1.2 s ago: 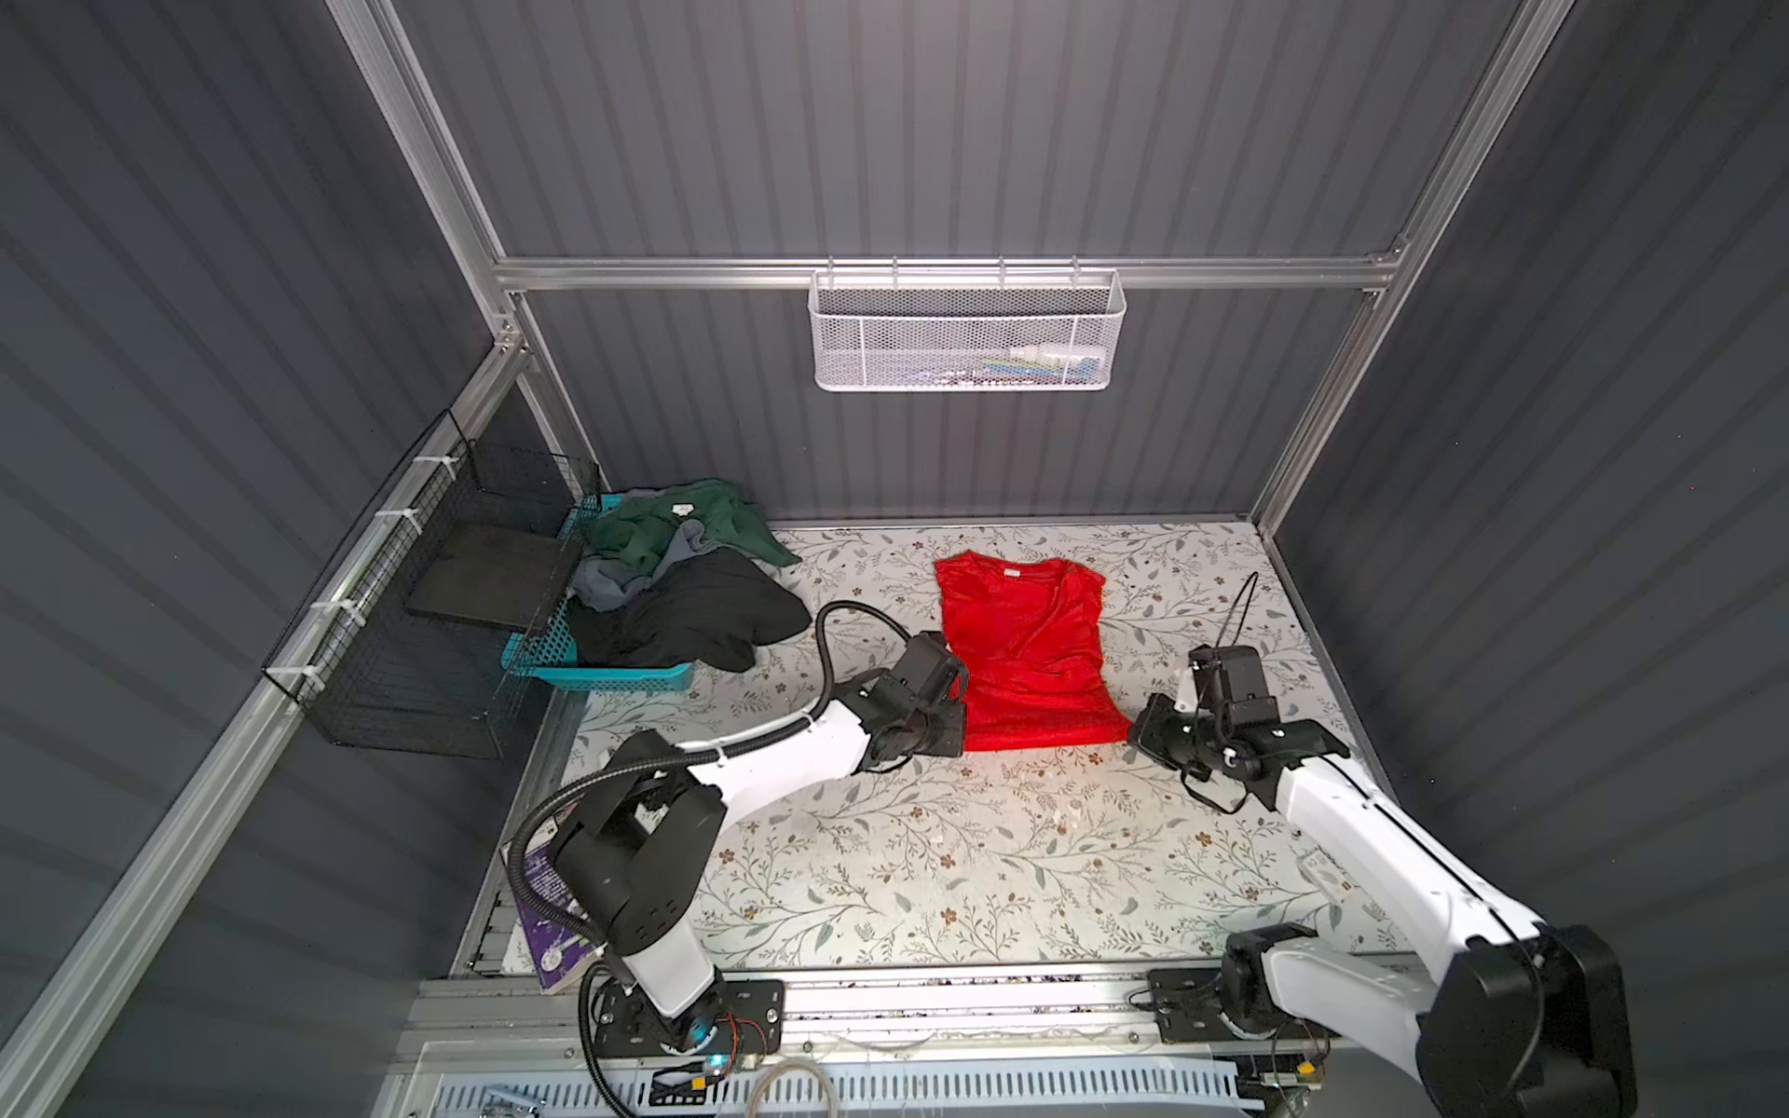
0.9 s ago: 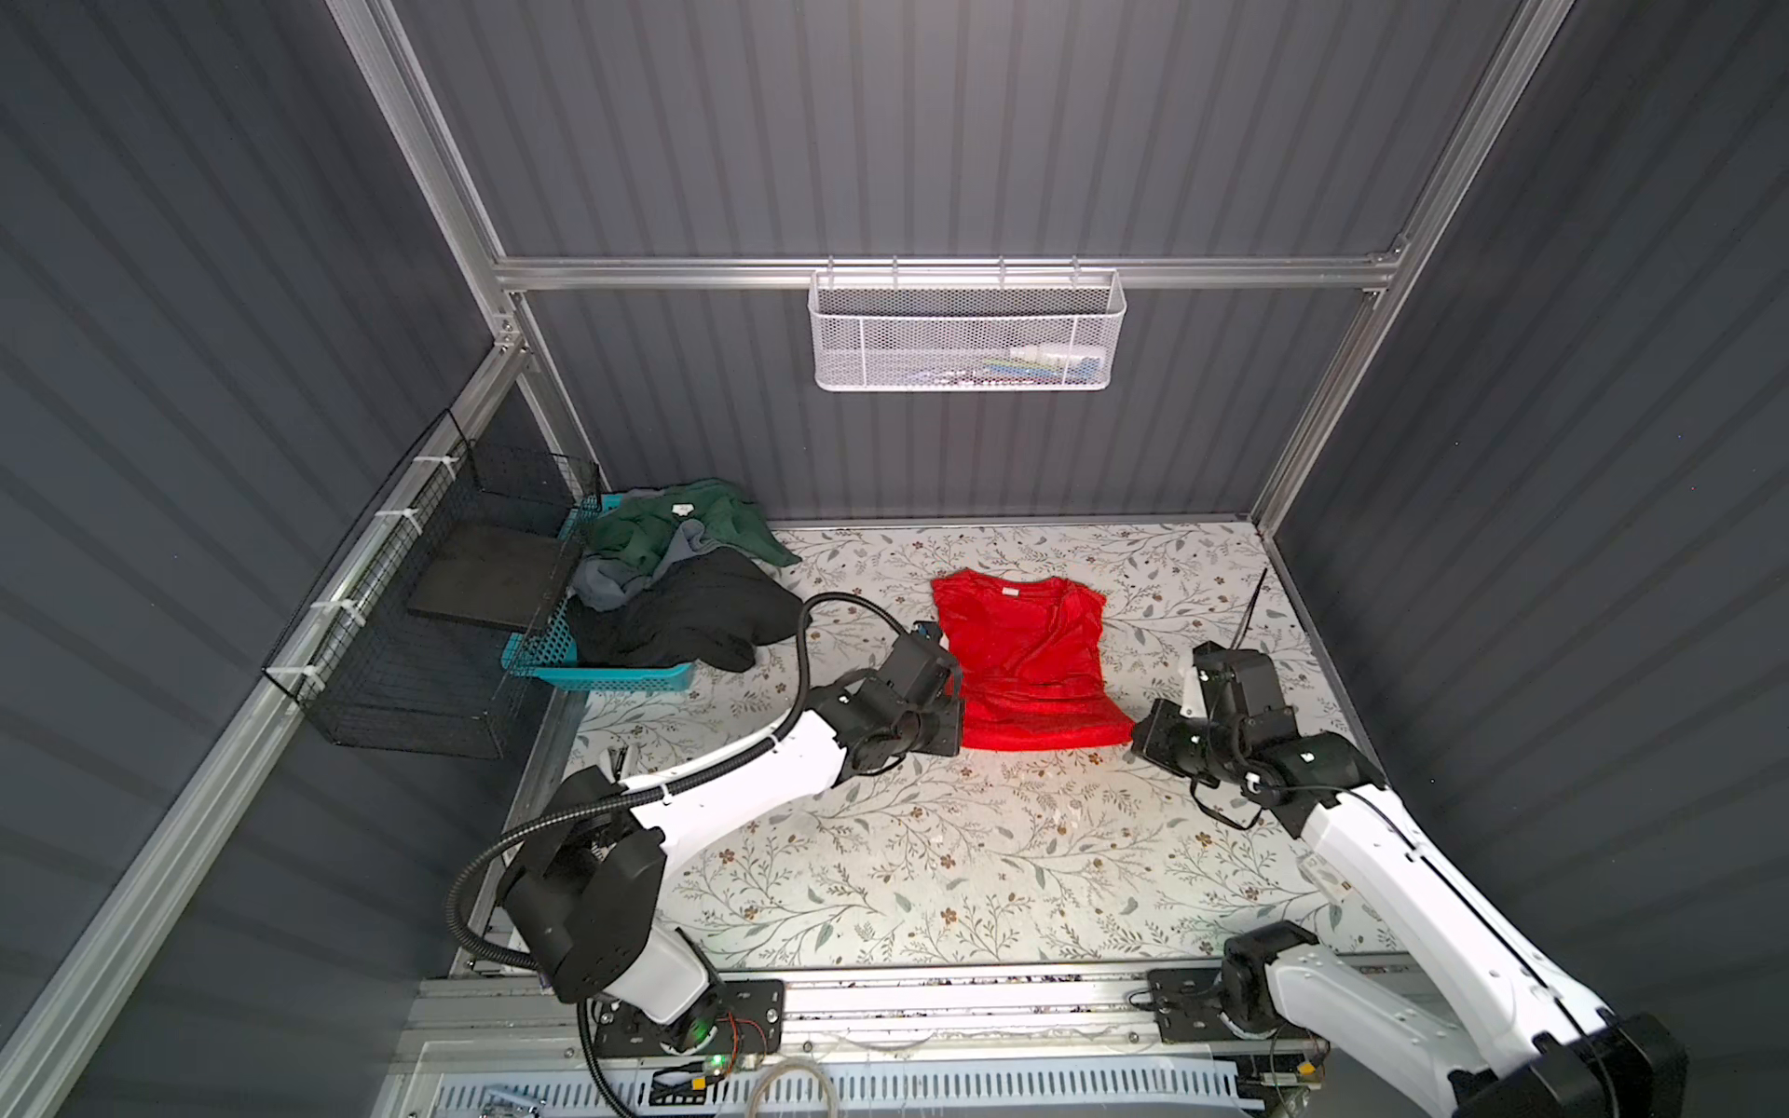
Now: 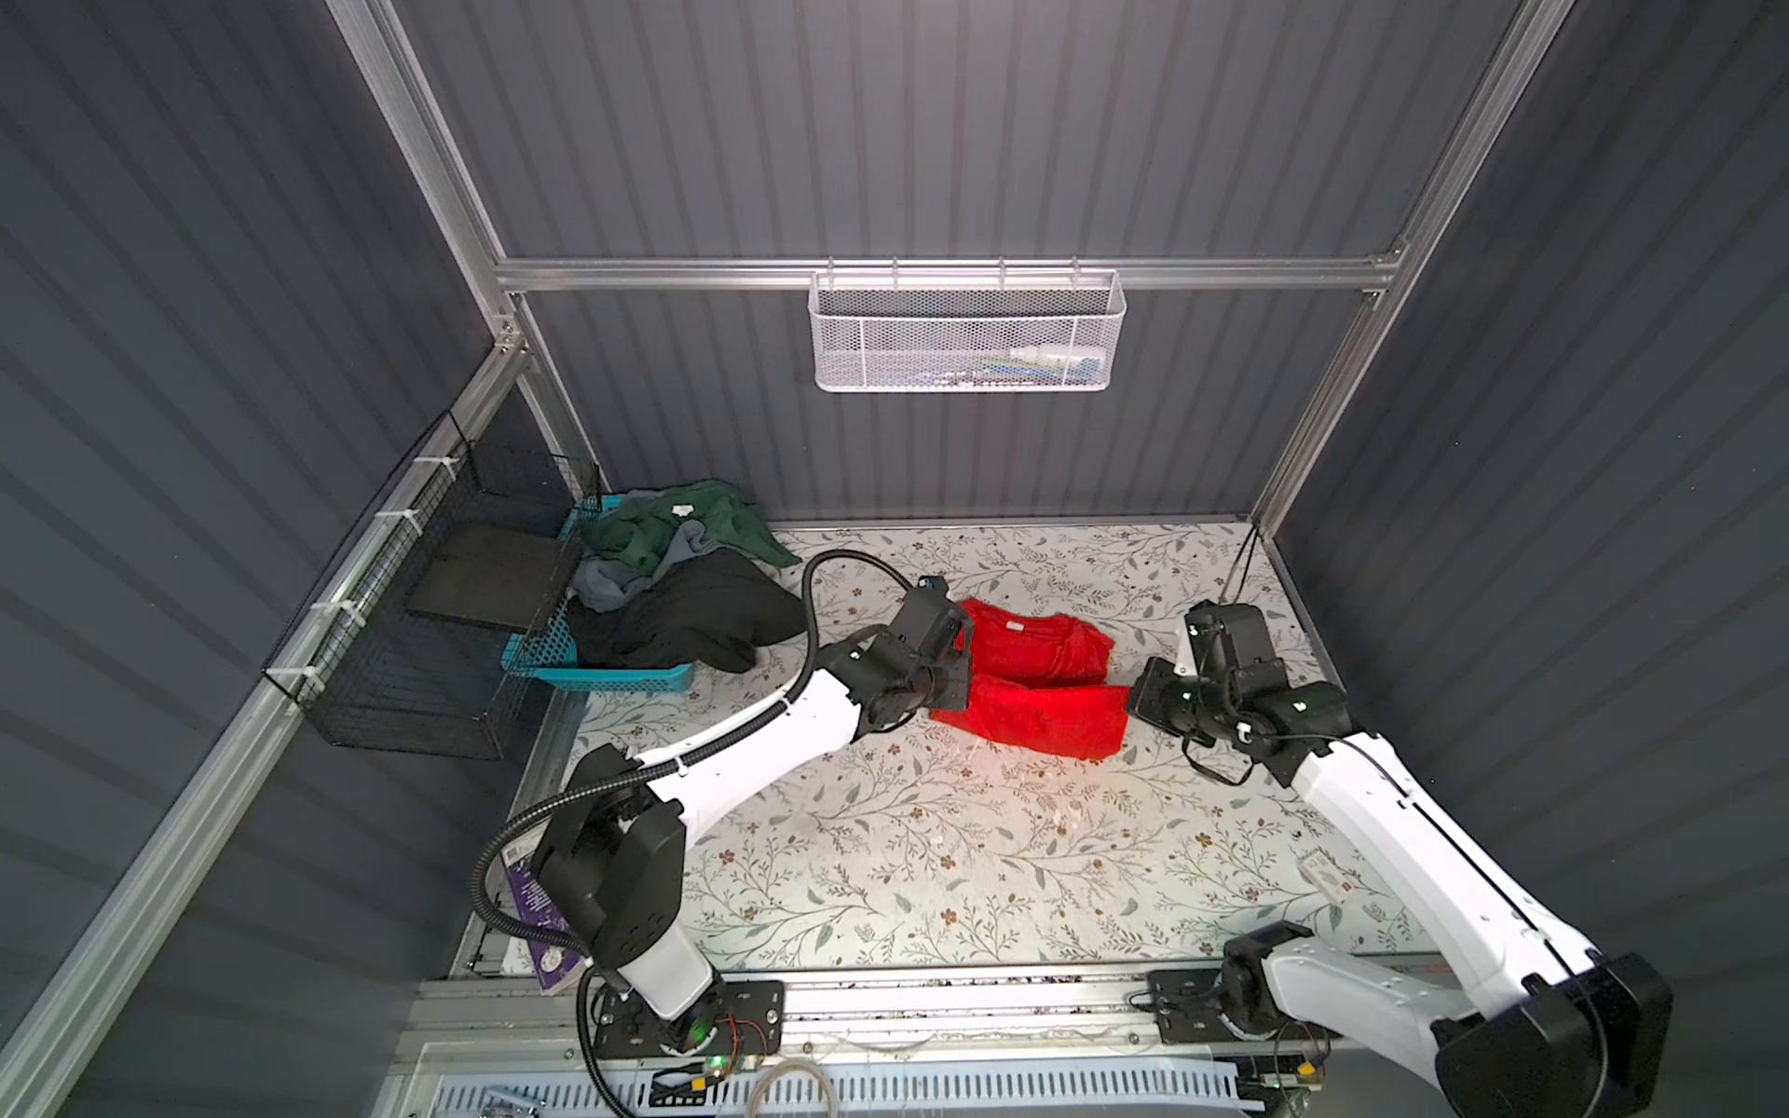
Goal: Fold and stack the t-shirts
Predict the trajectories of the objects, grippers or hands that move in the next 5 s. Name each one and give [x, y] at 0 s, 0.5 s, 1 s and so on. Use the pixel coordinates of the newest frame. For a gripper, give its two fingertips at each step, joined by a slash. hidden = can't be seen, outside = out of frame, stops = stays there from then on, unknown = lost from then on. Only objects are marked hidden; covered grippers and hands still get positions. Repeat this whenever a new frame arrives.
red t-shirt: [1029, 682] [1024, 679] [1023, 678] [1022, 675] [1020, 669] [1020, 660] [1020, 658] [1020, 657] [1021, 655] [1033, 646] [1068, 628]
left gripper: [970, 704]/[970, 662] [970, 663]/[972, 622] [977, 640]/[980, 601] [975, 636]/[978, 597] [974, 630]/[976, 593] [975, 616]/[978, 582] [964, 627]/[967, 586] [966, 645]/[967, 605] [969, 660]/[969, 620] [955, 661]/[955, 619] [940, 666]/[940, 624]
right gripper: [1127, 704]/[1149, 662] [1122, 664]/[1140, 623] [1116, 638]/[1135, 599] [1107, 630]/[1126, 593] [1099, 621]/[1119, 586] [1096, 607]/[1115, 574] [1091, 615]/[1111, 581] [1091, 640]/[1111, 606] [1091, 655]/[1110, 621] [1097, 636]/[1112, 603] [1114, 606]/[1126, 573]

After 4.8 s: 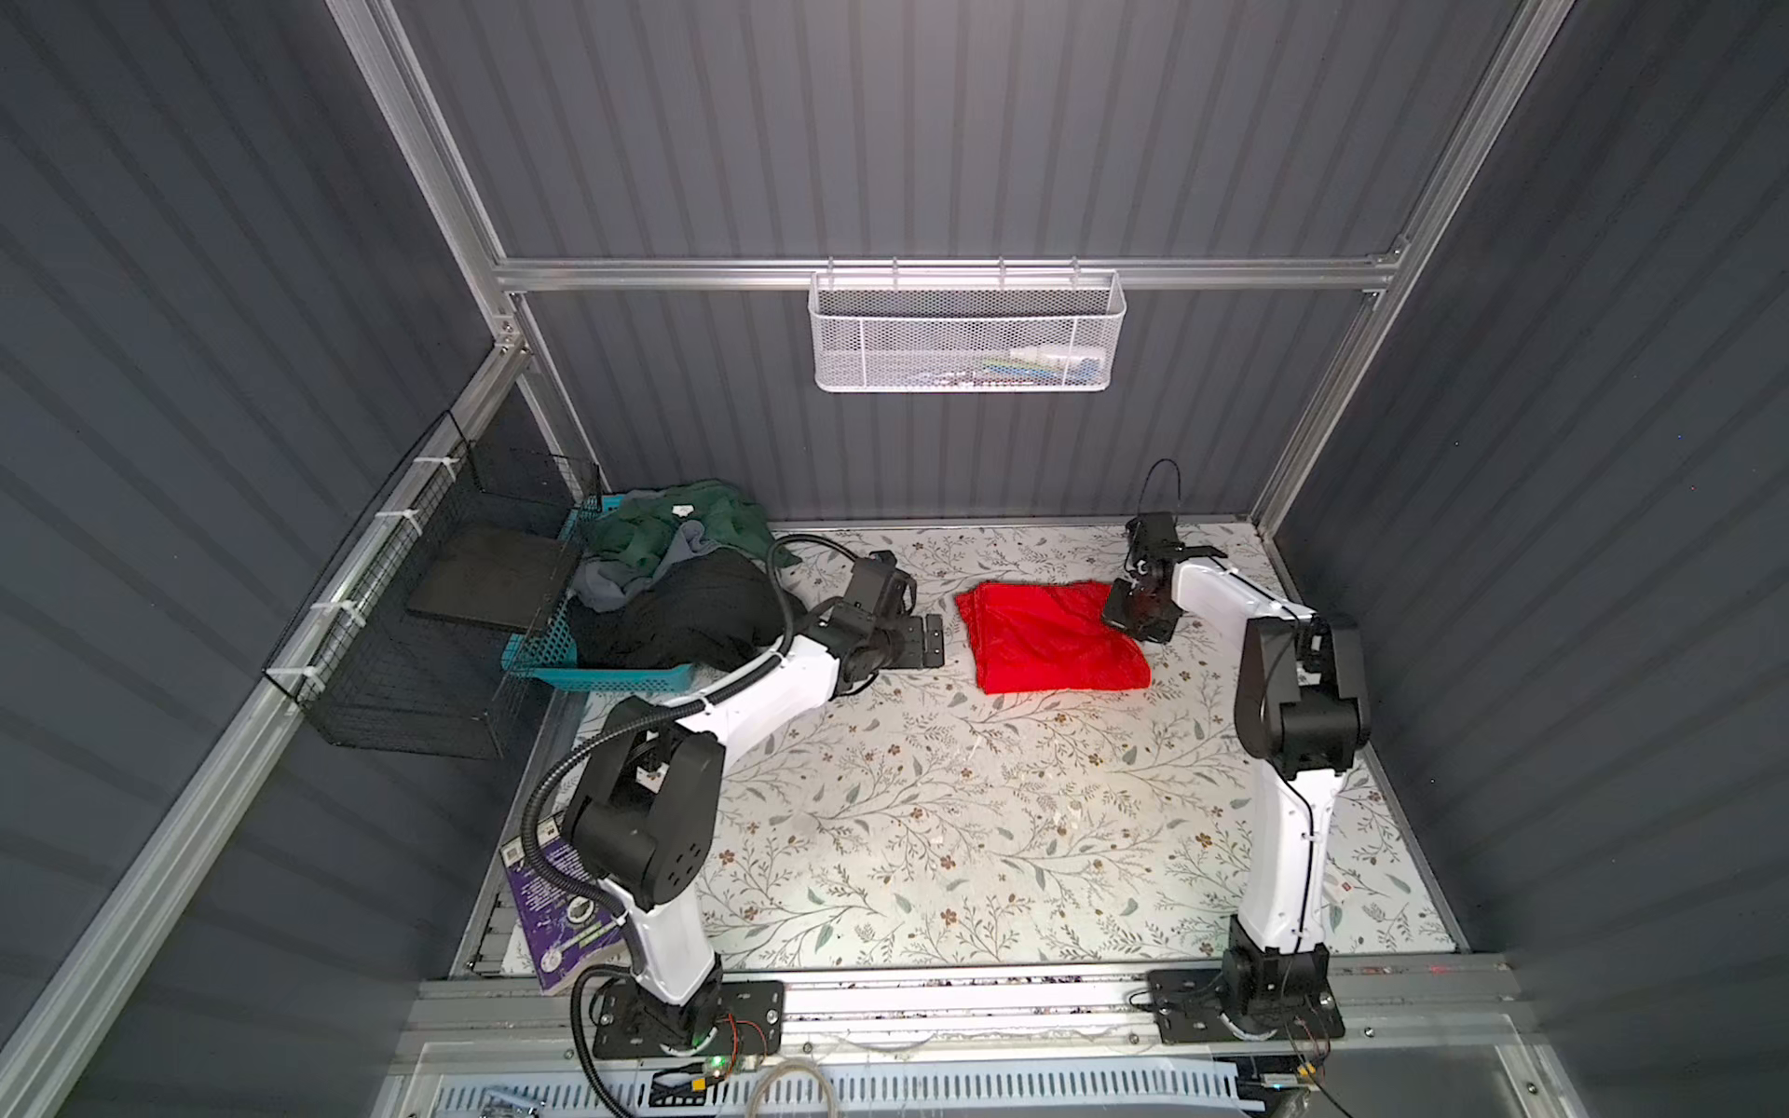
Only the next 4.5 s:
red t-shirt: [1054, 634] [1096, 616] [1136, 601] [1159, 596] stops
left gripper: [942, 662]/[942, 620] [935, 672]/[935, 630] [929, 678]/[929, 636] [930, 675]/[930, 633] [920, 679]/[920, 637] [870, 680]/[870, 638] [791, 699]/[791, 671] [782, 736]/[782, 699] stops
right gripper: [1104, 618]/[1115, 584] [1134, 583]/[1148, 552] [1170, 567]/[1183, 534] [1199, 567]/[1213, 533] [1207, 573]/[1223, 539] [1197, 599]/[1222, 563] [1166, 660]/[1196, 626] [1166, 685]/[1189, 649] stops

